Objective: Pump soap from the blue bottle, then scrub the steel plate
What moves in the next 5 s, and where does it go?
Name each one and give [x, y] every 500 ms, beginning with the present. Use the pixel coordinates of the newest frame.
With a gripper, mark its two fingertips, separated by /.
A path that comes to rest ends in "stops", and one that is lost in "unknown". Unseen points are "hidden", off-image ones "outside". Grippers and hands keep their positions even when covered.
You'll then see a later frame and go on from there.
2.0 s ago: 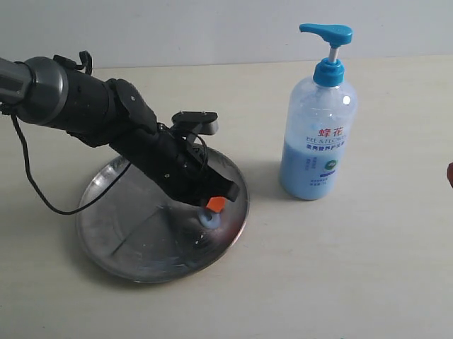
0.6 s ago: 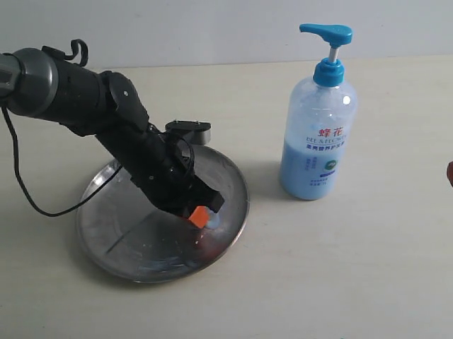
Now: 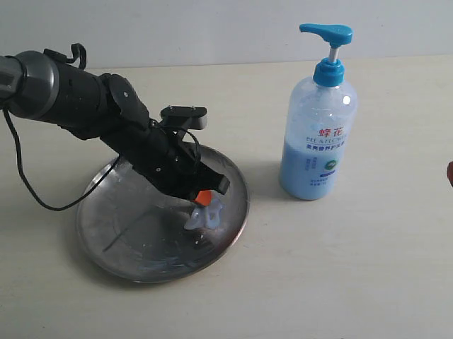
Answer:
robot's left gripper: [213, 203]/[213, 203] [198, 228]/[199, 229] [212, 231]/[212, 231] [228, 217]/[228, 218] [208, 215]/[209, 216] [200, 238]/[200, 238] [211, 211]/[211, 212] [197, 224]/[197, 224] [225, 213]/[225, 213] [191, 228]/[192, 229] [219, 218]/[219, 218]

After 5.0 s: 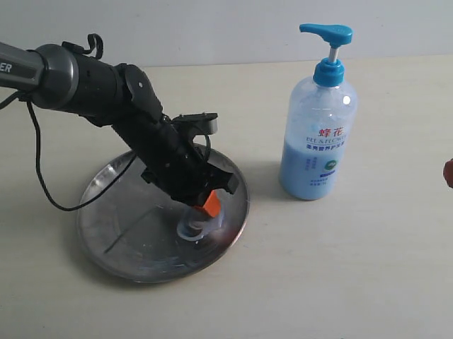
robot's left gripper: [219, 217]/[220, 217] [202, 218]/[203, 219] [206, 240]/[206, 241] [223, 208]/[223, 208] [198, 218]/[199, 219] [212, 237]/[213, 237] [222, 211]/[223, 211] [202, 211]/[203, 211] [198, 229]/[198, 229] [229, 218]/[229, 218] [214, 205]/[215, 205]

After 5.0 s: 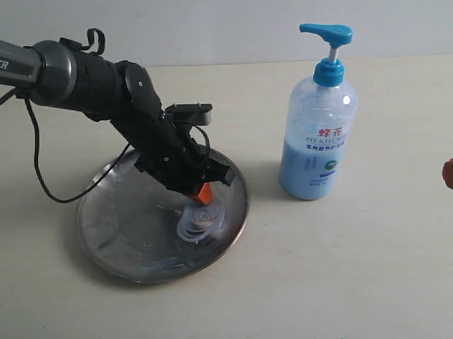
robot's left gripper: [214, 205]/[215, 205] [201, 244]/[202, 244] [230, 214]/[231, 214] [211, 213]/[212, 214] [196, 238]/[197, 239] [213, 204]/[213, 204] [209, 124]/[210, 125] [169, 111]/[170, 111] [86, 93]/[86, 94] outside outside
robot's right gripper: [450, 171]/[450, 170] [450, 171]/[450, 171] [449, 171]/[450, 171] [449, 171]/[450, 171] [449, 171]/[450, 171] [449, 171]/[450, 171] [449, 164]/[449, 164] [449, 159]/[450, 159] [451, 152]/[451, 152] stops

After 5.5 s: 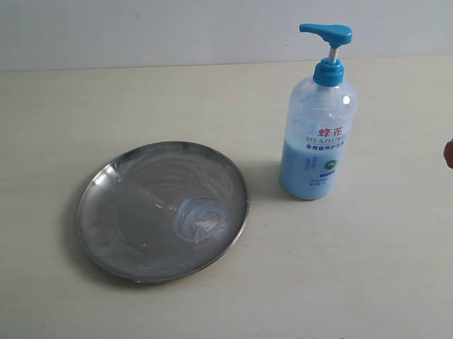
robot's right gripper: [451, 149]/[451, 149] [451, 149]/[451, 149] [451, 149]/[451, 149] [451, 149]/[451, 149] [451, 149]/[451, 149] [451, 149]/[451, 149] [451, 149]/[451, 149] outside outside outside outside

